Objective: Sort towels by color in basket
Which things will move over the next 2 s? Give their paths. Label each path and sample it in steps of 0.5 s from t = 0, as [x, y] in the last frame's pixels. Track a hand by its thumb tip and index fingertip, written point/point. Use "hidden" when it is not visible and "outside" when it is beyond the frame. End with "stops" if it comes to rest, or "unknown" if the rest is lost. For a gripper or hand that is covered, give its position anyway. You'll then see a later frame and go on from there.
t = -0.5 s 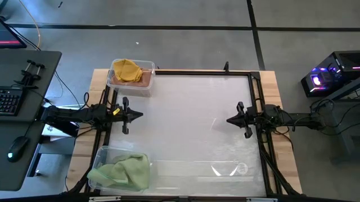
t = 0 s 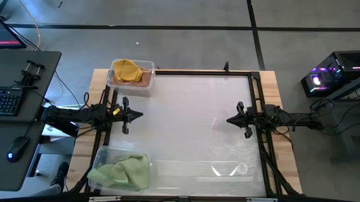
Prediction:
human hand: outside [0, 177]/[2, 170] [1, 150]/[9, 144] [2, 147]/[12, 138] [3, 148]/[14, 139]

